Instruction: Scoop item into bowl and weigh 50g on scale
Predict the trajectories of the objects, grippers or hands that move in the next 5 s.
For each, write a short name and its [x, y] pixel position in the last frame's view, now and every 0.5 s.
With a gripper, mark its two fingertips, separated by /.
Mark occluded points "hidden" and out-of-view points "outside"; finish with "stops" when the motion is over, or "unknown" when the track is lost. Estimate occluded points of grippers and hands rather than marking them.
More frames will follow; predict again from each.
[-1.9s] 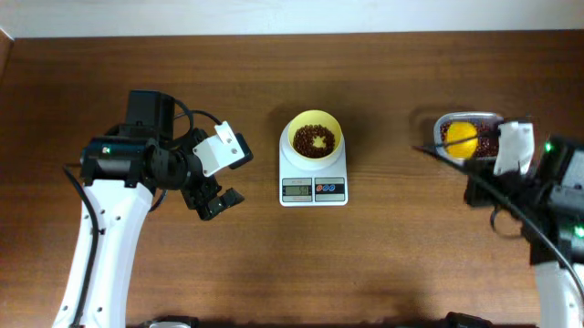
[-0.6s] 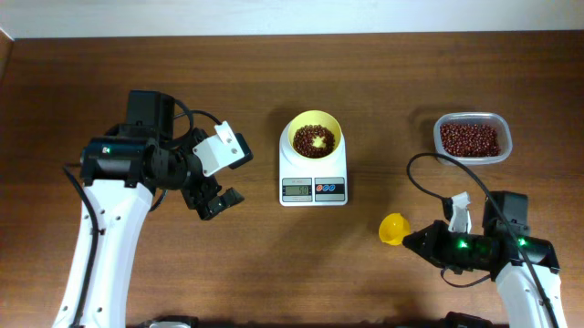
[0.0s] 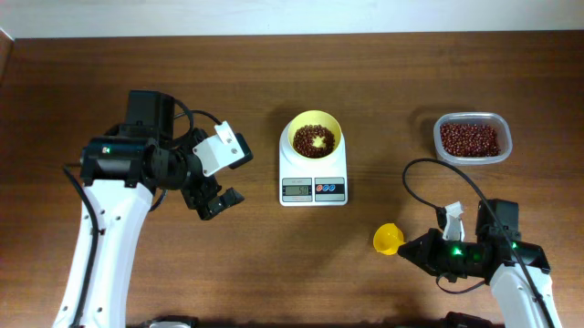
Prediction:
yellow measuring scoop: [403, 245] [410, 232] [419, 229] [425, 231] [425, 236] stops
robot's right gripper: [400, 250]/[400, 251] [405, 237]/[406, 237] [417, 236]/[428, 242] [419, 221]/[455, 240] [422, 182]/[456, 196] [413, 208]/[456, 203] [420, 210]/[470, 199] [429, 204]/[484, 194] [425, 193]/[478, 184] stops

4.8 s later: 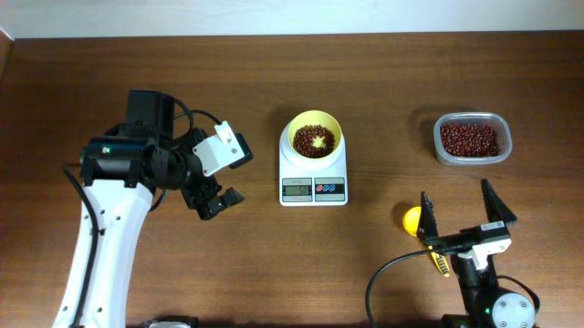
robot's left gripper: [222, 157]/[243, 200] [221, 157]/[243, 200] [222, 157]/[243, 200] [222, 157]/[243, 200] [222, 157]/[243, 200] [211, 173]/[241, 206] [158, 250]/[214, 271] [150, 244]/[210, 256] [178, 197]/[223, 205] [171, 198]/[217, 202] [167, 199]/[213, 200]
robot's right gripper: [425, 191]/[481, 180] [416, 199]/[465, 189] stops

